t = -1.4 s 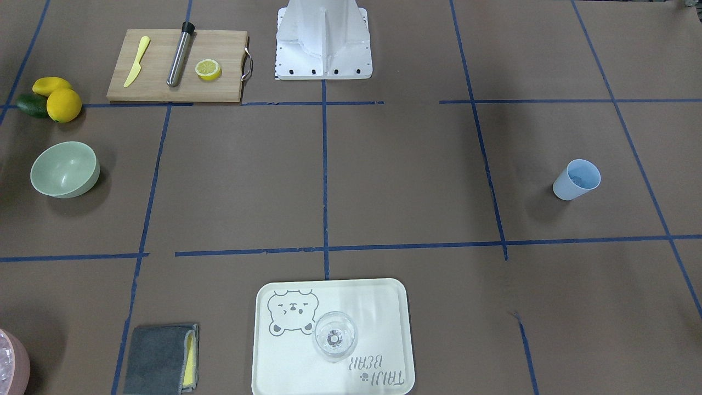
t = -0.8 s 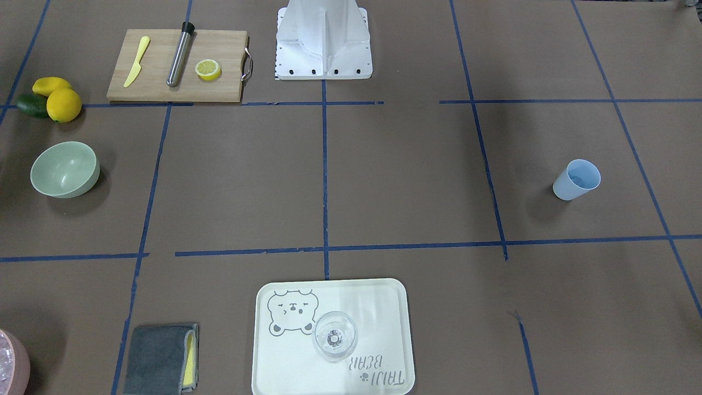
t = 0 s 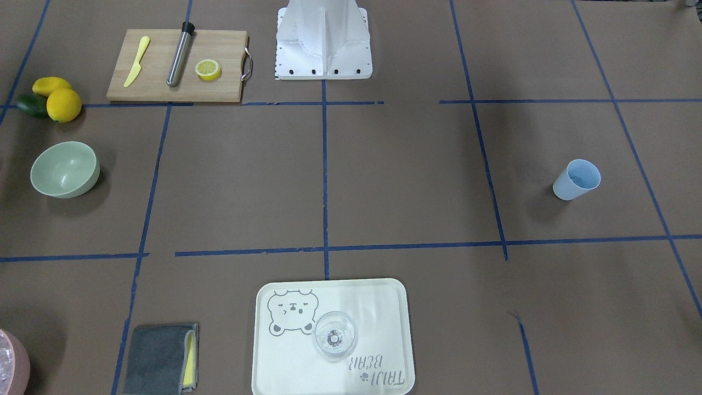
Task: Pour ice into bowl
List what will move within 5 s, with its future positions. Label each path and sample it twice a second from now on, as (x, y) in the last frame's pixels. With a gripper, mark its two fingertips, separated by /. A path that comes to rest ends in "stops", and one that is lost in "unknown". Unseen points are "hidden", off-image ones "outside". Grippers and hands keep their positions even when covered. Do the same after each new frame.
pale green bowl: (65, 170) (65, 170) (65, 170) (65, 170) (65, 170) (65, 170) (70, 169) (86, 168) (128, 166) (203, 161) (278, 156)
robot's right gripper: outside outside outside (43, 161)/outside (57, 165)/(21, 173) (56, 170)/(23, 177) (46, 174)/(35, 176) (57, 176)/(54, 177) (105, 176)/(103, 177) (188, 170)/(186, 171) (256, 165)/(254, 165)

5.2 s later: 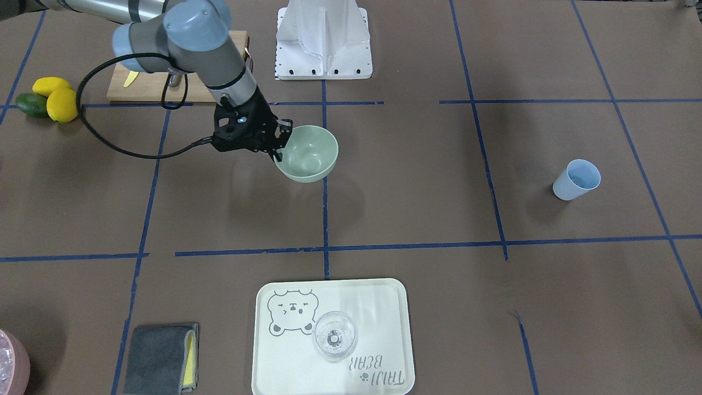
pale green bowl: (306, 154) (343, 161) (380, 168) (387, 171) stops
robot's left gripper: outside outside outside outside outside outside outside outside outside (672, 187)/(625, 175) (629, 169)/(587, 162)
robot's right gripper: (279, 161)/(277, 161) (343, 173)/(342, 173) (360, 173)/(358, 173) (363, 173)/(359, 173) (368, 189)/(340, 190) (277, 222)/(231, 228) (122, 243)/(67, 260) outside outside stops

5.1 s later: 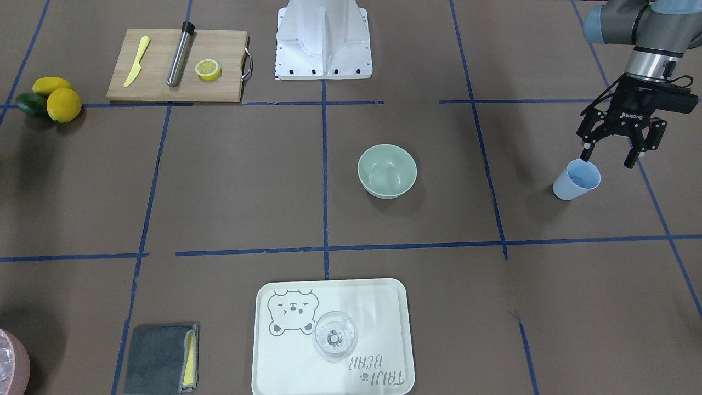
robot's left gripper: (626, 168)/(585, 161) (601, 158)/(564, 154) (599, 159)/(563, 158) (594, 173)/(558, 173) (588, 180)/(553, 179) (586, 189)/(551, 187) (595, 192)/(559, 191) stops

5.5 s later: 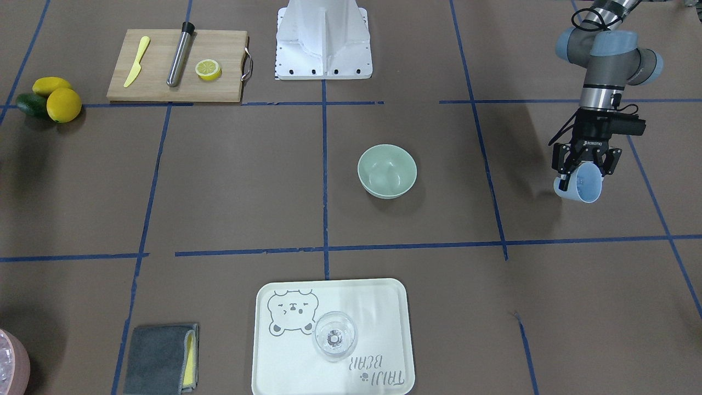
light blue cup: (579, 183) (556, 188) (532, 192) (512, 193) (492, 194) (472, 194) (454, 185) (435, 177) (424, 171) stops
ice cubes: hidden hidden (526, 199) (511, 199) (492, 199) (474, 200) hidden hidden hidden hidden hidden
robot's left gripper: (589, 193)/(563, 191) (576, 191)/(547, 185) (550, 207)/(517, 198) (517, 222)/(483, 212) (509, 220)/(476, 213) (486, 207)/(458, 203) (461, 188)/(440, 190) (434, 182)/(422, 186) (421, 176)/(417, 182) (421, 173)/(424, 181) (422, 172)/(430, 180)

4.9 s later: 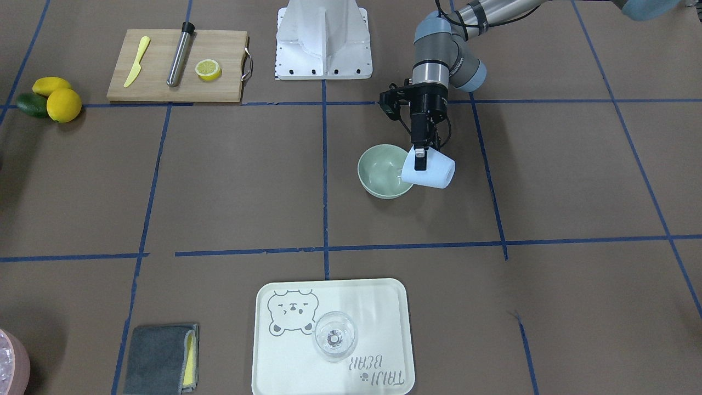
light blue cup: (428, 168) (431, 166) (429, 164) (432, 158) (435, 151) (430, 150) (425, 150) (463, 162) (518, 179) (554, 182) (586, 182)
robot's left gripper: (421, 172)/(429, 181) (423, 171)/(434, 180) (421, 168)/(432, 177) (421, 164)/(431, 174) (432, 152)/(432, 166) (441, 153)/(422, 164) (438, 160)/(408, 160) (449, 174)/(418, 168) (523, 196)/(491, 189) (598, 189)/(567, 186) (617, 190)/(590, 189)

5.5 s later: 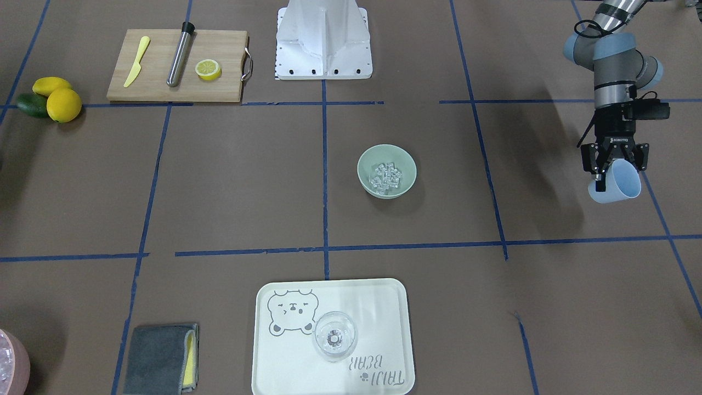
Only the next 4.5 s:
light blue cup: (615, 182) (601, 179) (590, 176) (585, 175) stops
robot's left gripper: (628, 192)/(602, 192) (612, 189)/(587, 190) (599, 187)/(574, 186) (593, 185)/(568, 185) (596, 181)/(561, 180) (594, 175)/(556, 172) (608, 175)/(567, 170) (647, 179)/(600, 172) outside/(657, 166) outside

